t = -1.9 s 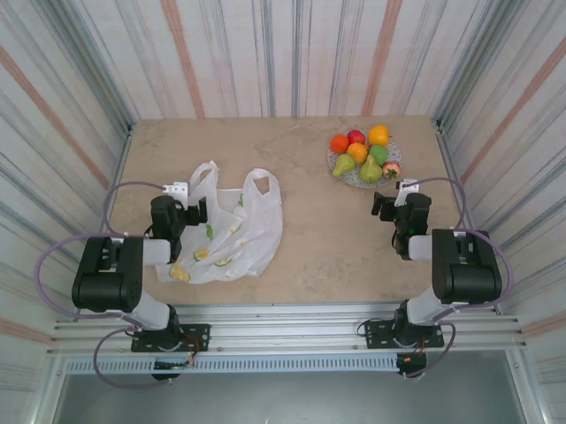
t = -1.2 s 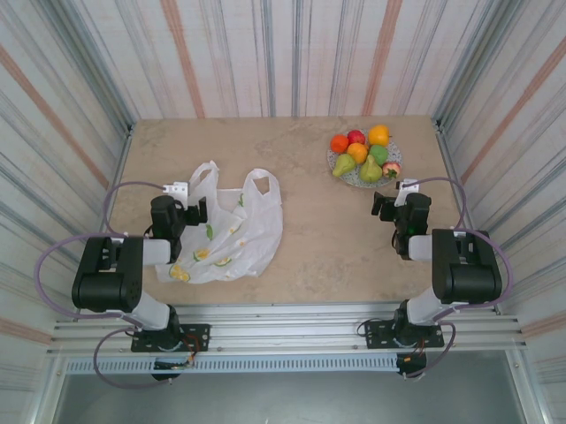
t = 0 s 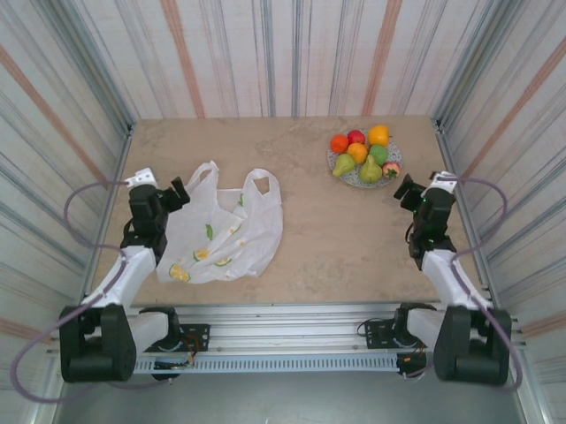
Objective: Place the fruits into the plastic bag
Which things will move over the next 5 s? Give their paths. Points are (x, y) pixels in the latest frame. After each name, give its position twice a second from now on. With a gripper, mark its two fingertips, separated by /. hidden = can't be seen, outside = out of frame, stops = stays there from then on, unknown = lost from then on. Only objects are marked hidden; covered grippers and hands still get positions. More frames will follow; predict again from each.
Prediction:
white plastic bag with lemon print: (223, 231) (223, 231) (223, 231) (222, 225) (219, 195) (212, 184) (221, 181) (226, 187) (231, 188) (242, 191) (254, 194)
robot's left gripper: (150, 192)/(179, 180) (187, 207)/(211, 193) (197, 195)/(224, 188) (209, 194)/(219, 192) (203, 158)/(203, 158) (176, 104)/(176, 104) (207, 123)/(207, 123) (223, 130)/(223, 130) (217, 129)/(223, 129) (208, 166)/(234, 162) (243, 180)/(268, 179)
robot's right gripper: (406, 176)/(436, 189) (364, 177)/(388, 184) (280, 206)/(302, 205) (271, 214)/(276, 214) (275, 197)/(275, 197) (259, 236)/(268, 229) (276, 207)/(292, 187) (260, 194)/(277, 181) (264, 176)/(264, 176) (278, 170)/(278, 170) (282, 194)/(283, 194)

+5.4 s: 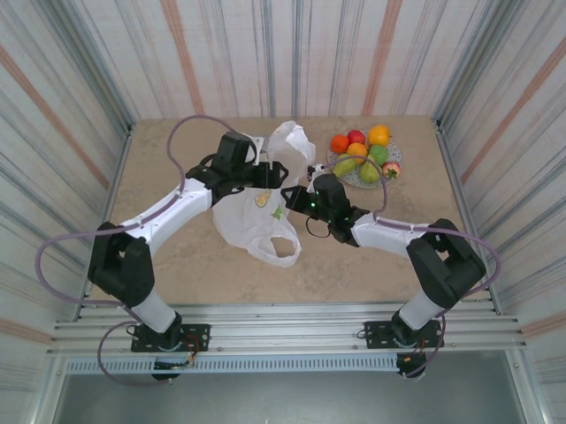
white plastic bag with lemon print: (264, 196) (267, 193) (265, 188) (257, 193) (246, 206) (248, 204) (246, 202) (241, 201) (242, 201) stops
robot's left gripper: (262, 172)/(287, 174) (256, 183)/(274, 186) (242, 170)/(243, 170) (227, 169)/(227, 169) (233, 179)/(234, 179) (235, 181)/(235, 181) (234, 182)/(234, 182) (230, 177)/(230, 177) (236, 181)/(236, 181) (237, 178)/(237, 178) (237, 176)/(237, 176)
robot's right gripper: (283, 192)/(283, 192) (288, 186)/(288, 186) (309, 196)/(310, 196) (302, 211)/(307, 212) (286, 209)/(311, 200) (289, 172)/(302, 170) (285, 188)/(307, 187) (297, 211)/(321, 207) (345, 179)/(371, 187) (333, 162)/(358, 170) (332, 162)/(356, 170)

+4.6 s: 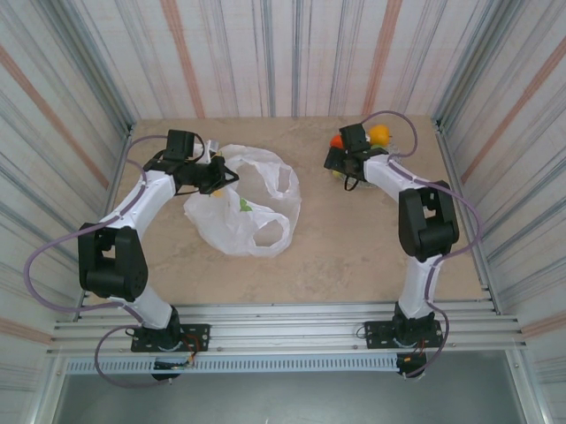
green pear: (343, 164) (343, 164) (343, 164) (343, 166) (337, 172) (311, 188) (286, 204) (274, 204) (265, 199) hidden hidden
robot's left gripper: (237, 178)/(237, 178) (237, 176)/(237, 176) (238, 175)/(238, 175) (239, 175)/(239, 175) (239, 177)/(239, 177) (238, 175)/(238, 175) (240, 176)/(240, 176) (251, 179)/(251, 179) (253, 180)/(254, 180) (253, 180)/(253, 180) (246, 181)/(246, 181)
robot's right gripper: (332, 161)/(357, 169) (332, 162)/(356, 170) (335, 164)/(354, 170) (336, 164)/(352, 169) (330, 171)/(347, 175) (302, 237)/(317, 232) (275, 224)/(287, 216) (273, 198)/(287, 194) (263, 200)/(278, 202) (245, 201)/(265, 204) (262, 207)/(281, 205)

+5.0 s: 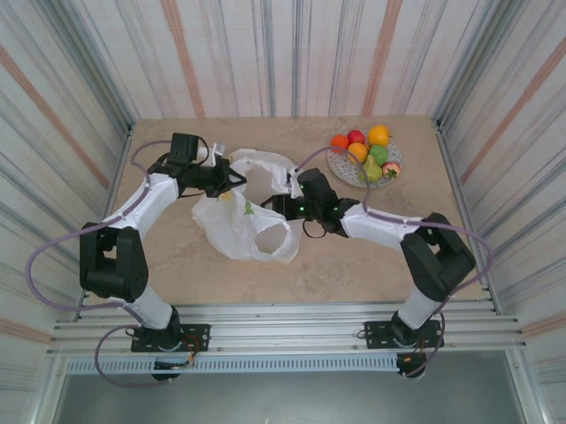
white plastic bag with lemon print: (249, 206) (251, 205) (259, 201) (264, 200) stops
green pear: (371, 170) (371, 170) (371, 170) (371, 170) (371, 170) hidden (370, 170) (369, 170) (368, 170) (366, 169) (354, 173)
robot's right gripper: (263, 207)/(282, 205) (282, 216)/(299, 208) (288, 197)/(301, 195) (285, 211)/(298, 210) (312, 199)/(326, 198) (352, 164)/(380, 166) (354, 167)/(381, 164) (352, 174)/(378, 170) (351, 173)/(376, 169) (355, 175)/(374, 171) (347, 170)/(366, 169)

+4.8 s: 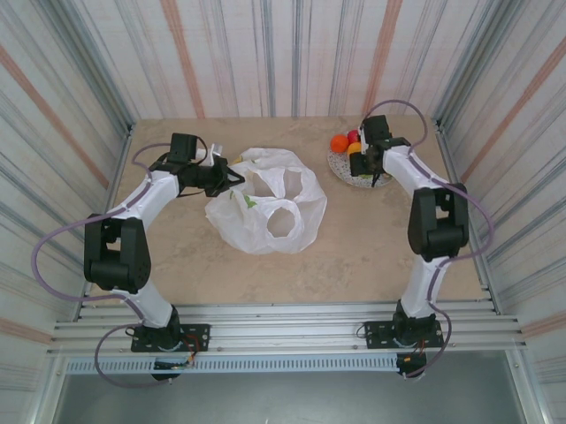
white plastic bag with lemon print: (265, 202) (264, 202) (263, 202) (261, 202) (258, 203) stops
green pear: (364, 168) (339, 181) (314, 194) (290, 204) (269, 201) (259, 216) (262, 238) stops
robot's right gripper: (354, 169)/(373, 167) (325, 199)/(343, 196) (300, 225)/(315, 218) (279, 216)/(293, 210) (264, 199)/(281, 201) (244, 206)/(266, 209) (254, 211)/(273, 210) (276, 227)/(293, 220) (291, 218)/(305, 212) (341, 180)/(366, 181) (380, 169)/(409, 172)

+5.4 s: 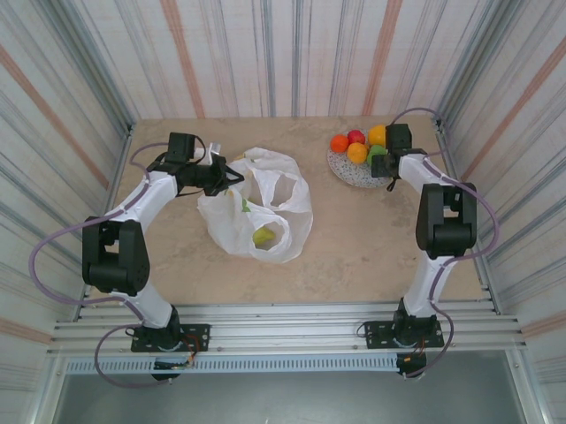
red strawberry: hidden hidden hidden hidden hidden (312, 217) (279, 222) (262, 204) (256, 195) hidden hidden
robot's right gripper: (380, 169)/(407, 168) (380, 170)/(402, 168) (382, 172)/(399, 170) (385, 174)/(401, 172) (349, 191)/(367, 190) (303, 235)/(317, 229) (275, 230)/(289, 223) (254, 203)/(270, 201) (246, 202)/(268, 202) (250, 205)/(272, 203) (257, 214)/(277, 210)

